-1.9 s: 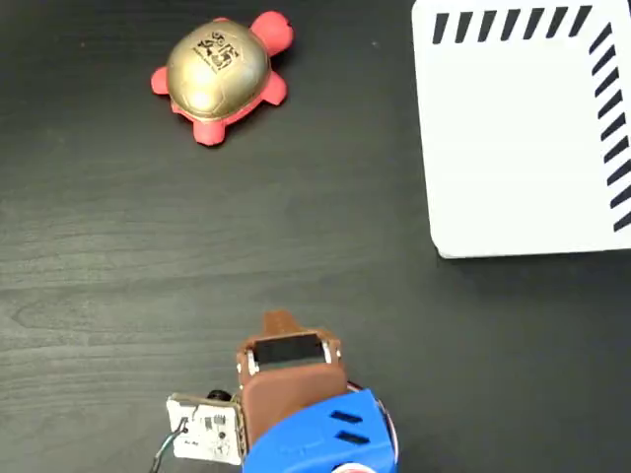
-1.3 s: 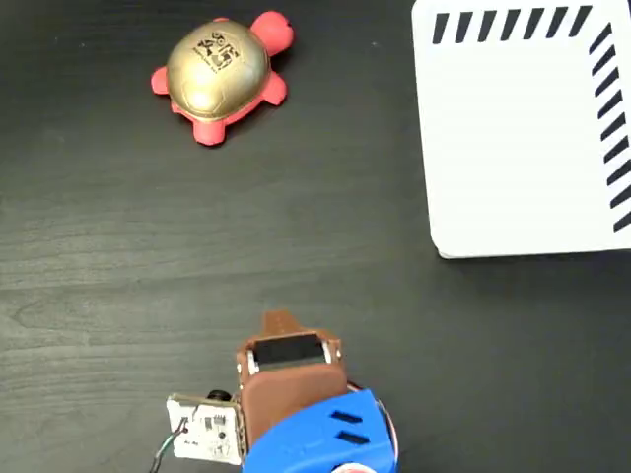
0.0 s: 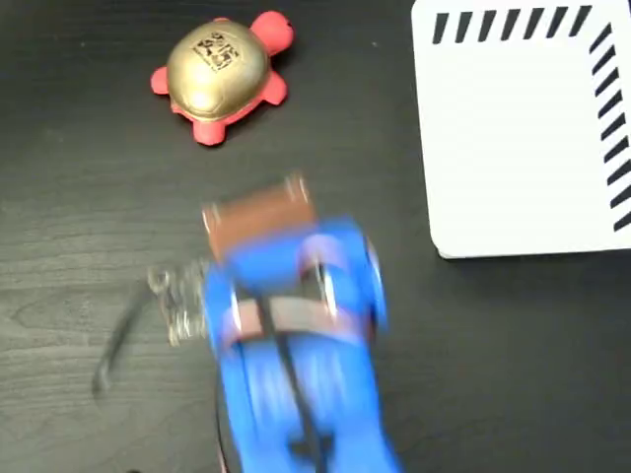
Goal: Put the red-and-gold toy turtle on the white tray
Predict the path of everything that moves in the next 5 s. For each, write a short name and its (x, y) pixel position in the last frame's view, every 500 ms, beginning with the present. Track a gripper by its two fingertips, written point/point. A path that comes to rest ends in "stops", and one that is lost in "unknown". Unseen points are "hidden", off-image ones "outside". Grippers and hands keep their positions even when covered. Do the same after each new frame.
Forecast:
red-and-gold toy turtle: (222, 76) (222, 76) hidden (222, 76) (222, 76) (222, 75) (222, 74) (223, 73) (219, 70) (218, 53) (241, 24)
brown robot gripper: (256, 215)/(270, 211) (227, 109)/(254, 118) (197, 55)/(244, 95) (188, 43)/(246, 105) (189, 40)/(249, 109) (193, 39)/(249, 110) (198, 38)/(248, 110) (202, 37)/(246, 110) (199, 36)/(243, 107) (197, 20)/(242, 90) (220, 2)/(264, 62)

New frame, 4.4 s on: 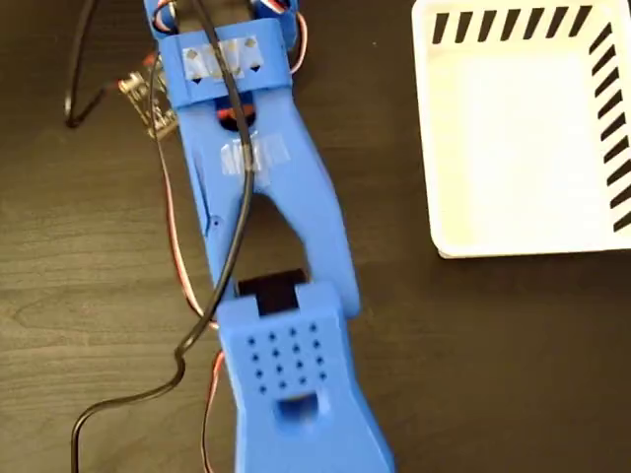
red-and-gold toy turtle: (217, 60) (224, 24) (339, 40) (462, 59) (552, 74) (550, 77) (526, 100) (519, 106) stops
brown robot gripper: (195, 25)/(241, 98) (202, 2)/(249, 62) (326, 12)/(353, 79) (459, 24)/(463, 101) (556, 34)/(544, 117) (555, 36)/(542, 120) (559, 19)/(543, 122) (489, 11)/(480, 89) (376, 26)/(381, 59) (274, 184)/(289, 183) (279, 290)/(293, 289)

